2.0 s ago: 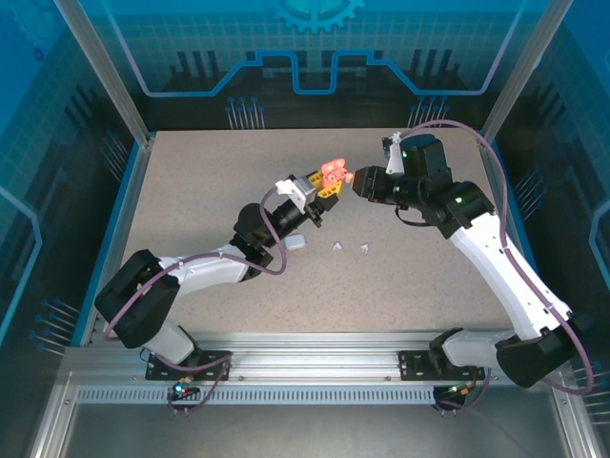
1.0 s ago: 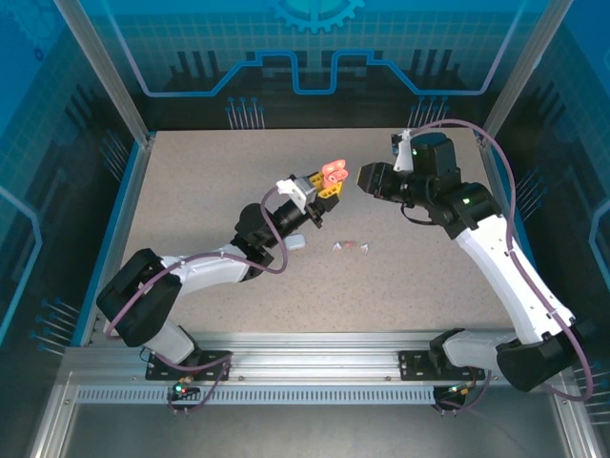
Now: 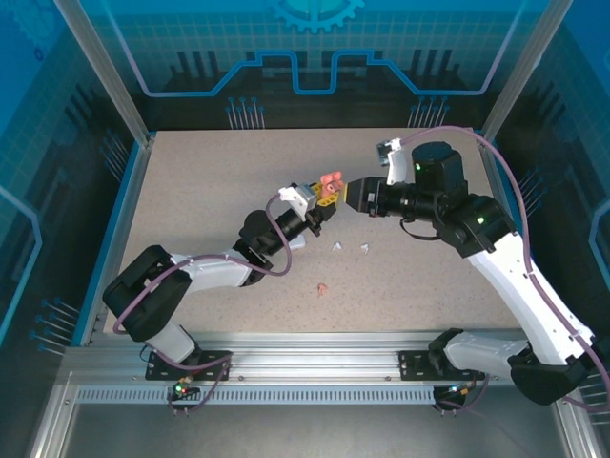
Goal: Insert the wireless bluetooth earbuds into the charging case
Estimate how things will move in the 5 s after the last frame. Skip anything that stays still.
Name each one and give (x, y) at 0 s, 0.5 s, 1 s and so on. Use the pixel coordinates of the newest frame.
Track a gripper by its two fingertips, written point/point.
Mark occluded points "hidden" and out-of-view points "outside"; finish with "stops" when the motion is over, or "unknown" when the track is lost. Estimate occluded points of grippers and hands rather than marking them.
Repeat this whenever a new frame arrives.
pink charging case: (331, 184) (331, 184) (331, 184) (331, 184) (331, 184) (330, 184) (330, 183) (330, 183) (313, 180) (284, 176) (275, 178)
robot's left gripper: (332, 187)/(337, 192) (332, 187)/(337, 192) (332, 187)/(337, 192) (332, 187)/(337, 192) (332, 187)/(337, 192) (332, 187)/(337, 192) (332, 187)/(337, 192) (332, 187)/(337, 192) (324, 184)/(329, 189) (281, 180)/(288, 183) (277, 181)/(284, 185)
robot's right gripper: (344, 191)/(352, 191) (325, 196)/(333, 197) (329, 190)/(337, 191) (329, 185)/(337, 187) (329, 187)/(337, 188) (325, 187)/(333, 188) (337, 175)/(345, 176) (319, 180)/(327, 181) (340, 175)/(353, 177) (336, 261)/(358, 264) (311, 278)/(332, 278)

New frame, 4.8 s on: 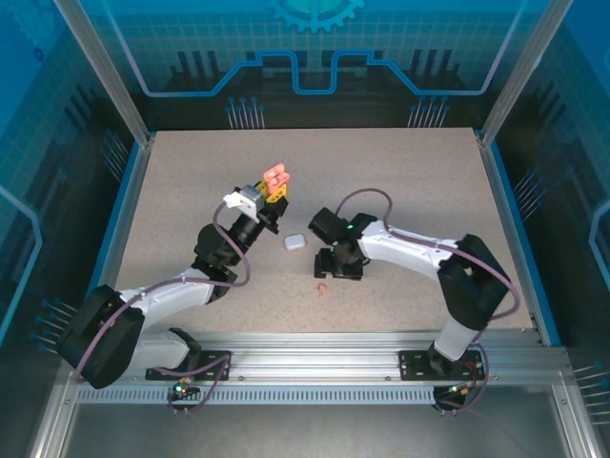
pink charging case: (275, 177) (275, 179) (274, 179) (274, 179) (278, 182) (286, 182) (296, 179) (306, 177) stops
robot's left gripper: (277, 181)/(284, 185) (277, 182)/(284, 185) (276, 183)/(283, 187) (276, 183)/(283, 187) (277, 184)/(283, 188) (294, 188)/(300, 194) (308, 185)/(313, 191) (309, 180)/(313, 187) (308, 179)/(312, 185) stops
robot's right gripper: (323, 274)/(345, 276) (315, 285)/(334, 284) (318, 287)/(331, 287) (320, 287)/(328, 287) (324, 273)/(331, 273) (351, 192)/(358, 194) (337, 152)/(344, 153) (319, 163)/(325, 163) (315, 169)/(321, 169) (310, 171)/(318, 170) (305, 173)/(319, 171)

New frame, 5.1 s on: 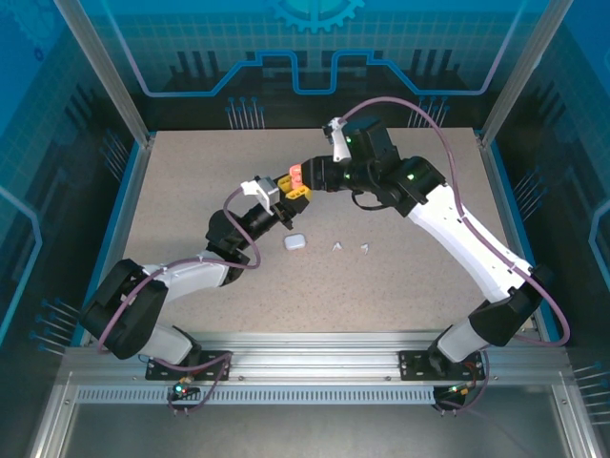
robot's right gripper: (304, 172)/(321, 170) (306, 163)/(330, 164) (314, 155)/(334, 160) (304, 158)/(321, 163) (305, 160)/(320, 165) (309, 163)/(324, 167) (304, 166)/(320, 170) (308, 166)/(323, 170) (307, 167)/(322, 170) (304, 177)/(319, 180) (312, 163)/(328, 167)

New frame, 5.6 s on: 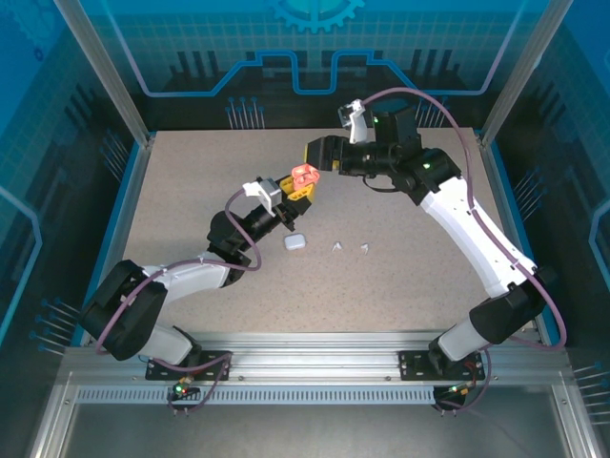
pink charging case: (305, 176) (304, 176) (305, 177) (305, 177) (306, 178) (306, 178) (307, 178) (307, 178) (307, 179) (302, 178) (292, 173)
pink earbud: (313, 176) (311, 177) (311, 177) (312, 178) (311, 181) hidden (314, 178) (312, 180) hidden (334, 225) hidden
robot's right gripper: (305, 155)/(321, 158) (303, 160)/(319, 163) (311, 165)/(327, 167) (300, 162)/(317, 165) (304, 165)/(321, 167) (306, 173)/(322, 174) (318, 163)/(335, 166) (311, 169)/(327, 172) (306, 174)/(323, 176) (302, 180)/(319, 181) (343, 176)/(360, 184)

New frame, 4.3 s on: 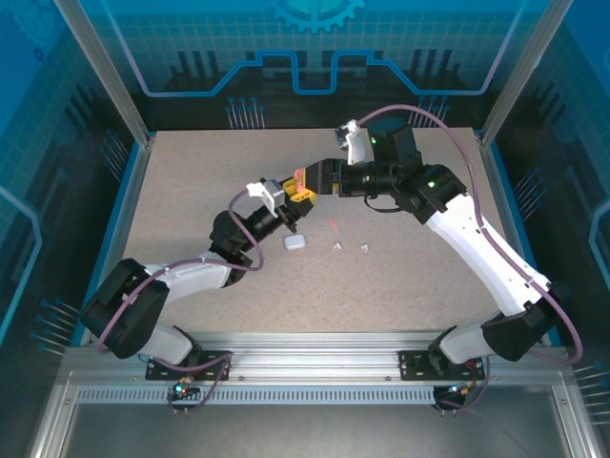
pink charging case: (306, 179) (296, 175) (286, 171) (266, 167) (248, 164) (249, 167) (248, 169) (246, 169) (247, 170) (248, 171) (256, 174)
pink earbud: (334, 225) hidden hidden hidden hidden hidden hidden hidden hidden hidden (349, 220)
robot's left gripper: (310, 181)/(315, 187) (308, 181)/(313, 186) (292, 177)/(297, 181) (261, 171)/(268, 173) (251, 169)/(258, 171) (253, 172)/(260, 173) (251, 173)/(258, 174) (250, 174)/(256, 175) (250, 175)/(257, 176) (251, 176)/(258, 177) (259, 178)/(265, 180)
robot's right gripper: (303, 179)/(320, 180) (326, 176)/(343, 180) (339, 181)/(357, 190) (311, 167)/(329, 175) (292, 177)/(306, 181) (290, 171)/(301, 174) (290, 170)/(299, 172) (294, 170)/(297, 171) (296, 166)/(296, 166) (316, 170)/(316, 170) (364, 211)/(364, 211)

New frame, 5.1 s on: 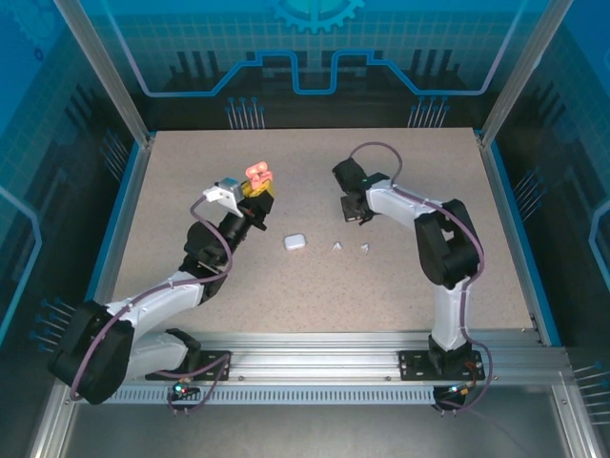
pink charging case: (258, 175) (261, 176) (260, 174) (261, 174) (262, 175) (264, 175) (276, 181) (303, 180) (319, 177) stops
pink earbud: (349, 220) (344, 224) (345, 223) (345, 223) (344, 225) (349, 225) hidden hidden (332, 165) (328, 167) (322, 169)
robot's left gripper: (262, 180)/(268, 182) (265, 181)/(271, 183) (264, 179)/(270, 182) (265, 180)/(270, 182) (266, 180)/(272, 182) (267, 181)/(273, 183) (278, 185)/(283, 188) (308, 184)/(312, 189) (324, 183)/(328, 189) (323, 180)/(328, 186) (322, 178)/(327, 184)
robot's right gripper: (362, 210)/(362, 210) (336, 217)/(344, 213) (332, 214)/(349, 211) (337, 223)/(352, 222) (338, 224)/(348, 223) (341, 223)/(346, 222) (351, 195)/(357, 195) (355, 155)/(361, 154) (340, 160)/(345, 157) (330, 164)/(336, 161) (328, 167)/(333, 164)

